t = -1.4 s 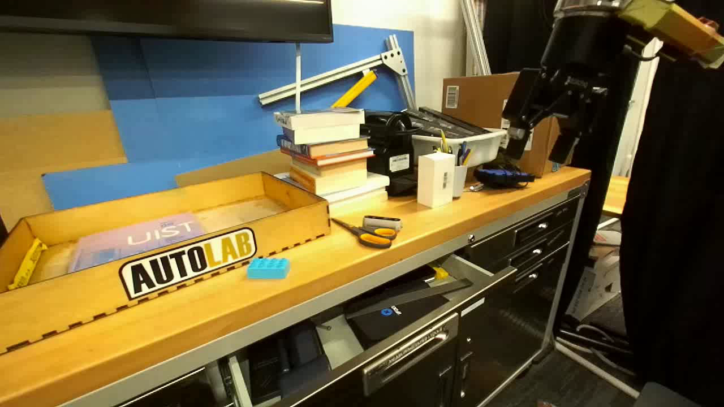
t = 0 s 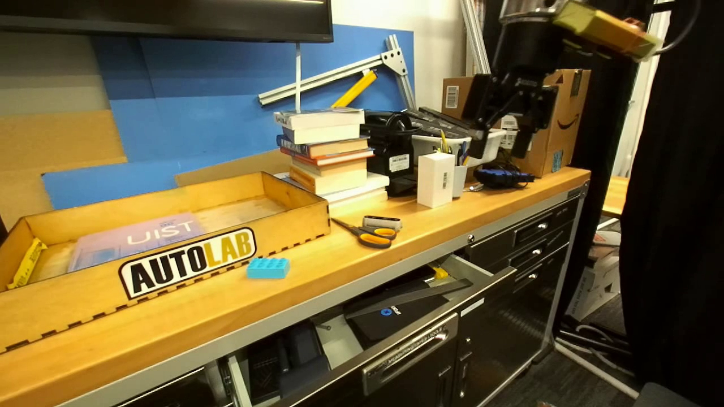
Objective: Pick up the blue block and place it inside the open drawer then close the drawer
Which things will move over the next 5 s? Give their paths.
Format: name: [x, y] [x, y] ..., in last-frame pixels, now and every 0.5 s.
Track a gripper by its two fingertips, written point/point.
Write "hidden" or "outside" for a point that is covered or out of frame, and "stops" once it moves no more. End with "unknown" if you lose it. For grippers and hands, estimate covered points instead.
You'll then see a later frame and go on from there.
blue block: [268, 268] [268, 268] [268, 268] [268, 268] [268, 268] [268, 268] [270, 267] [276, 261] [325, 250] [390, 256] [418, 272]
gripper: [517, 158]/[478, 159] [418, 166]/[382, 177] [357, 202]/[321, 217] [308, 224]/[268, 245] [296, 237]/[257, 262] [298, 242]/[260, 267] [299, 253]/[264, 277] [291, 263]/[277, 273] [338, 252]/[324, 259] [413, 258]/[400, 263] [434, 279]/[413, 280]

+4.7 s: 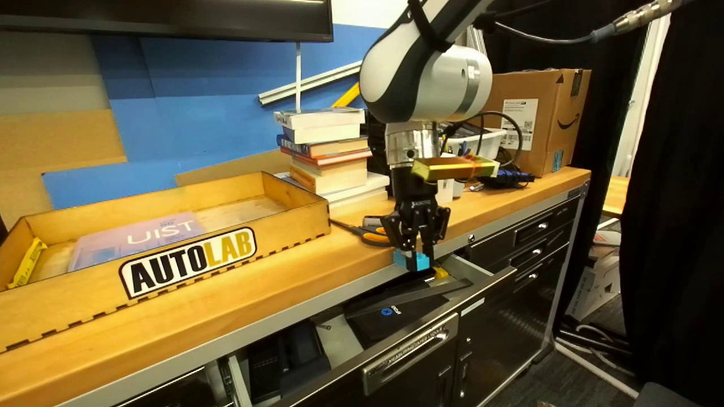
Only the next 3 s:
blue block: [412, 260] [418, 277] [418, 293] [417, 297] hidden hidden hidden
black drawer with metal handle: [371, 336] [371, 336] [371, 336] [371, 336] [355, 331] [345, 325] [344, 323]
gripper: [429, 267]/[415, 272] [435, 277]/[407, 277] [477, 286]/[436, 291] [496, 323]/[451, 329] [467, 310]/[423, 309] [454, 300]/[412, 294] [455, 262]/[412, 260]

